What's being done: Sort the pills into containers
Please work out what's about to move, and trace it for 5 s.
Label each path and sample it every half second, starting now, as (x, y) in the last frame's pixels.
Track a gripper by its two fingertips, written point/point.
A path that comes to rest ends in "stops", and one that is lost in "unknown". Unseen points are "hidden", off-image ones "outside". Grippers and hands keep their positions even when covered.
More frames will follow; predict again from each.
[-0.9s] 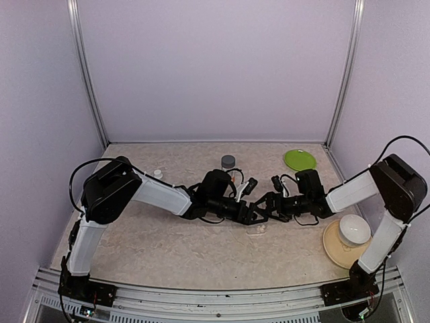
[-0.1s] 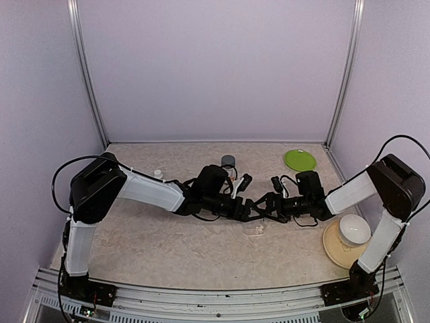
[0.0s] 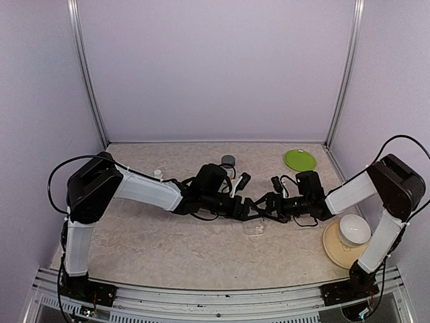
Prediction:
clear plastic pill organizer box: (253, 220) (253, 220) (253, 220) (253, 220) (253, 220) (253, 219) (253, 218) (253, 218) (243, 216) (232, 212) (231, 208)
robot's left gripper: (248, 213)/(261, 214) (236, 206)/(252, 205) (234, 214)/(248, 213) (238, 215)/(250, 213) (242, 215)/(251, 213) (243, 215)/(250, 214) (243, 215)/(250, 214) (237, 213)/(249, 211) (210, 211)/(228, 208) (194, 212)/(214, 209) (186, 209)/(208, 206)
robot's right gripper: (251, 208)/(263, 215) (251, 208)/(263, 215) (253, 208)/(265, 215) (256, 213)/(265, 218) (258, 215)/(265, 219) (258, 217)/(263, 219) (257, 216)/(262, 219) (257, 216)/(264, 219) (245, 223)/(253, 225) (222, 217)/(230, 220) (215, 214)/(225, 216)

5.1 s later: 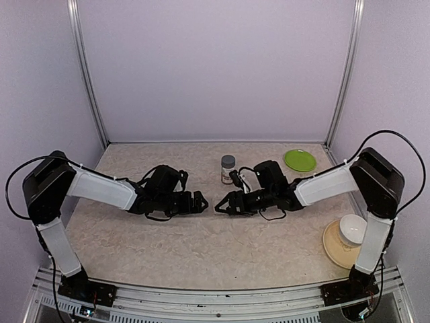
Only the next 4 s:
clear plastic pill organizer box: (232, 207) (231, 207) (227, 207) (212, 210) (185, 215) stops
robot's left gripper: (185, 208)/(207, 205) (178, 193)/(200, 189) (170, 187)/(193, 183) (163, 186)/(186, 181) (156, 187)/(179, 182) (146, 178)/(168, 173) (129, 163)/(152, 157) (111, 158)/(135, 151) (109, 158)/(133, 151)
robot's right gripper: (216, 209)/(227, 211) (244, 199)/(258, 201) (240, 201)/(254, 202) (216, 207)/(229, 207) (191, 211)/(205, 210) (220, 198)/(239, 194) (266, 165)/(289, 157) (295, 153)/(321, 146) (298, 153)/(324, 146)

